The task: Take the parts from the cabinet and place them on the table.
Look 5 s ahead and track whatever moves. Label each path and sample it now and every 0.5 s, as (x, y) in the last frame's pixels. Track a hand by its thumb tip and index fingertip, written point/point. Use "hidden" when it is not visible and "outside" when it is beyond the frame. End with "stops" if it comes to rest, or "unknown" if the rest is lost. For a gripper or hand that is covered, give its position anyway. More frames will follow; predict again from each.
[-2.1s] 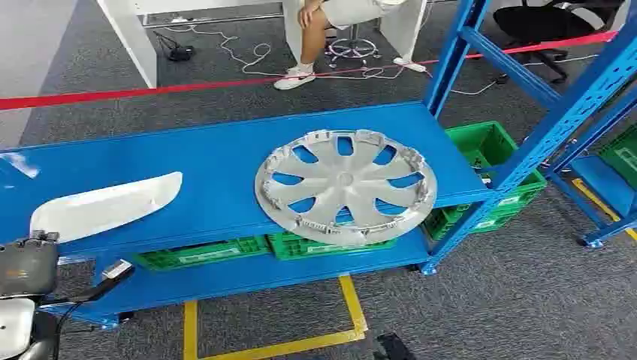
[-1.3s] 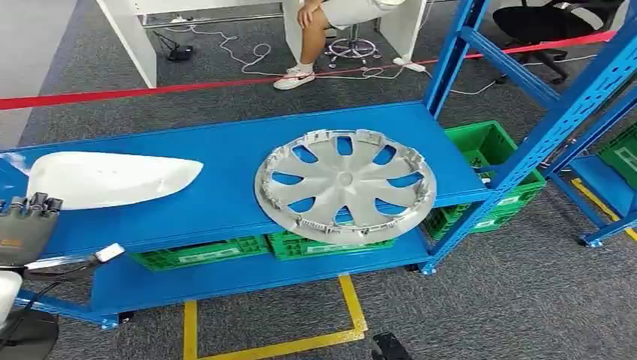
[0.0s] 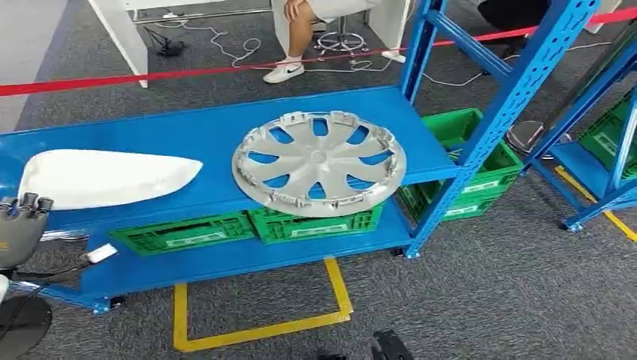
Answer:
white curved plastic cover: (104, 179) (105, 178) (99, 184) (60, 197) (42, 207) (26, 201) (14, 202) (11, 214) (9, 225) (5, 221) hidden
left robot hand: (39, 204)/(46, 201) (42, 203)/(49, 200) (37, 209)/(44, 206) (3, 221)/(8, 218) outside outside outside outside outside outside outside

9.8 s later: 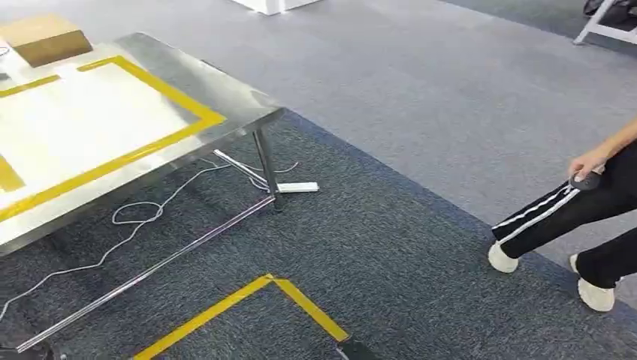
white curved plastic cover: hidden hidden hidden hidden (10, 226) (38, 213) (85, 193) (116, 185) (138, 181) stops
left robot hand: outside outside outside outside outside outside (21, 226)/(12, 212) (49, 221)/(40, 208) (78, 216)/(68, 203) stops

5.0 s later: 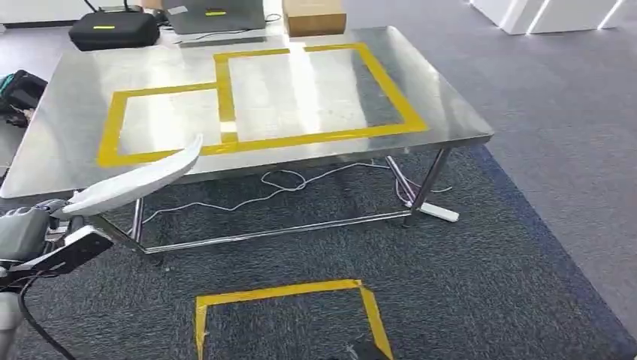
white curved plastic cover: (136, 182) (136, 187) (127, 191) (121, 195) (127, 204) (132, 213) (137, 223) (136, 223) (105, 213) (129, 189) (136, 159)
left robot hand: (78, 217)/(68, 204) (78, 221)/(69, 208) (71, 224)/(62, 210) (66, 231)/(57, 219) (72, 238)/(50, 214) (78, 245)/(43, 210) (84, 253)/(37, 206) (66, 253)/(31, 210) (63, 256)/(30, 214) (60, 254)/(26, 212) (57, 257)/(24, 216)

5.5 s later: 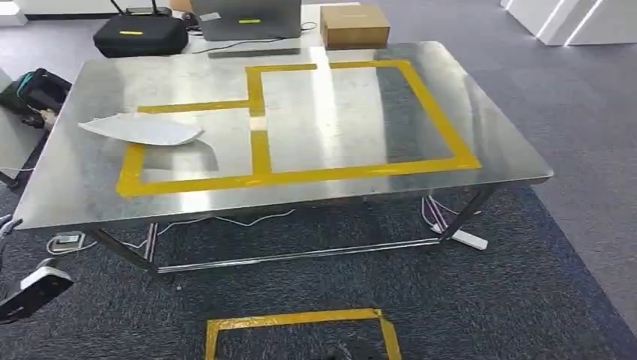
white curved plastic cover: (142, 129) (146, 108) (150, 88) (145, 70) (154, 56) (151, 56) (195, 49) (252, 40) (331, 37) (410, 37) (507, 55)

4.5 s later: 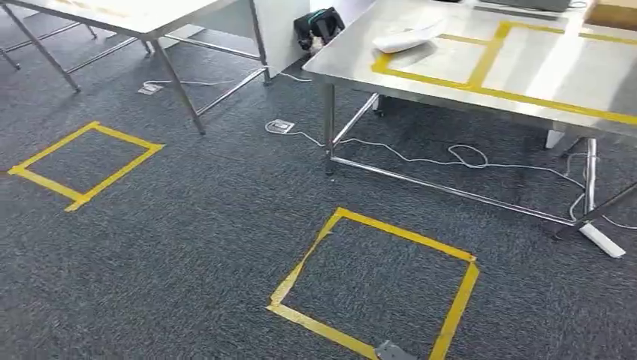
white curved plastic cover: (410, 37) (507, 55) hidden hidden hidden hidden hidden hidden hidden hidden hidden

